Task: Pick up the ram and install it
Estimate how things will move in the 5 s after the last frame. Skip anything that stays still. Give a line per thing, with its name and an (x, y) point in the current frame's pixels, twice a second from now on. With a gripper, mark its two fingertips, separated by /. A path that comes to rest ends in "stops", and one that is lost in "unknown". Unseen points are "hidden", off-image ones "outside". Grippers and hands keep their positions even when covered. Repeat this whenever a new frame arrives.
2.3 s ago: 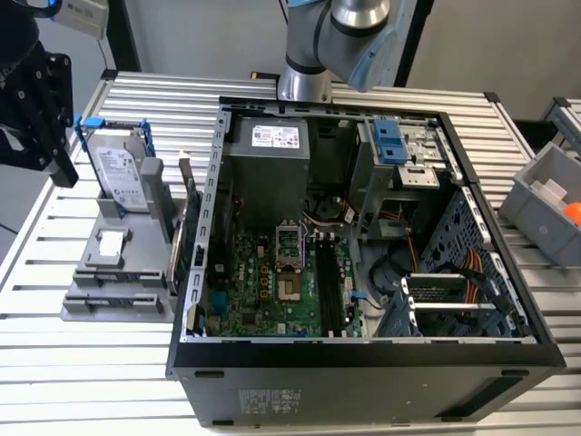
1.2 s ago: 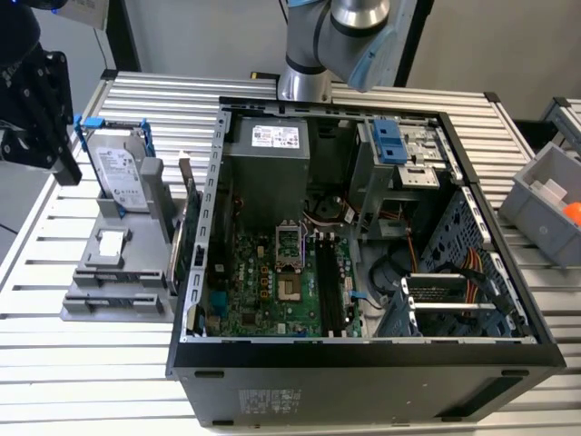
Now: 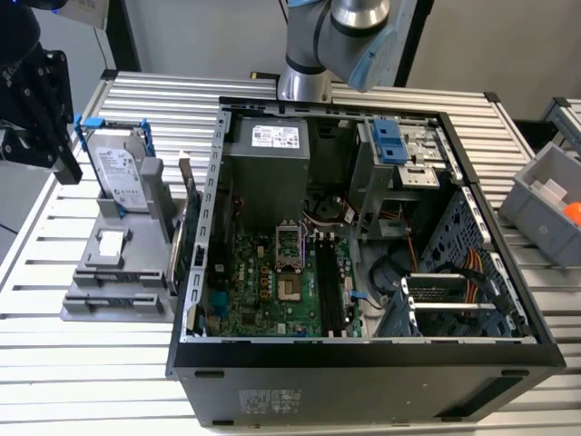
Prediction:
robot gripper: (69, 183)/(73, 175) (67, 189)/(75, 169) (65, 194)/(77, 165) (66, 196)/(77, 168) (66, 198)/(78, 170) (67, 200)/(79, 173) (68, 202)/(80, 175) (69, 204)/(80, 176) (70, 205)/(81, 177) (71, 208)/(82, 179) (72, 210)/(83, 182)

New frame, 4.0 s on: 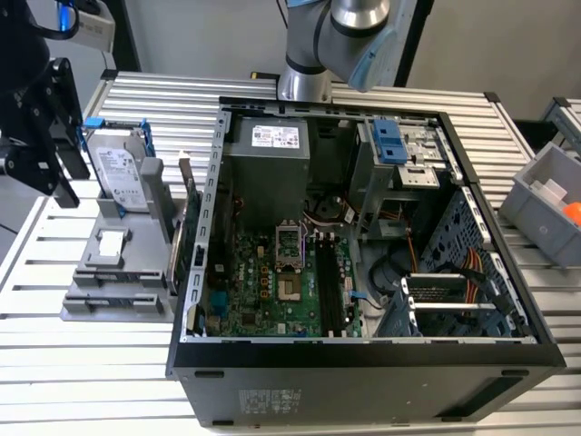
robot gripper: (70, 205)/(81, 177) (71, 208)/(82, 179) (72, 210)/(83, 182) (73, 212)/(84, 184) (74, 214)/(85, 186) (76, 217)/(87, 189) (77, 219)/(88, 191) (79, 222)/(89, 194) (80, 224)/(91, 196) stops

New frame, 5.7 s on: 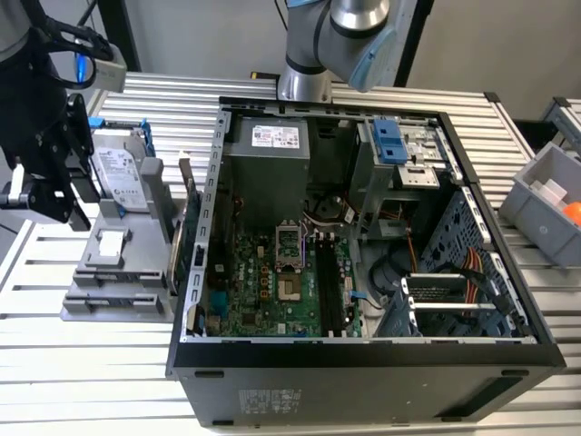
robot gripper: (82, 228)/(93, 201) (83, 231)/(93, 203) (84, 233)/(94, 206) (85, 235)/(95, 208) (86, 236)/(96, 209) (86, 237)/(96, 210) (87, 240)/(97, 213) (88, 243)/(98, 216) (89, 247)/(99, 220) (91, 250)/(101, 223) (92, 254)/(102, 227)

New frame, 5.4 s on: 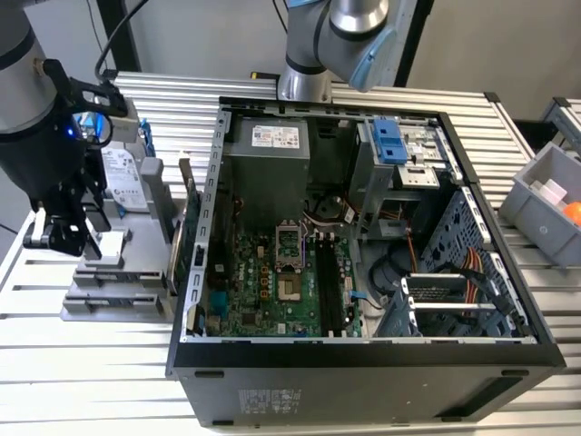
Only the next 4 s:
robot gripper: (93, 257)/(103, 230) (95, 261)/(105, 234) (96, 264)/(106, 237) (98, 267)/(107, 241) (100, 271)/(109, 244) (101, 275)/(110, 248) (102, 281)/(111, 253) (103, 287)/(112, 259) (103, 292)/(113, 263)

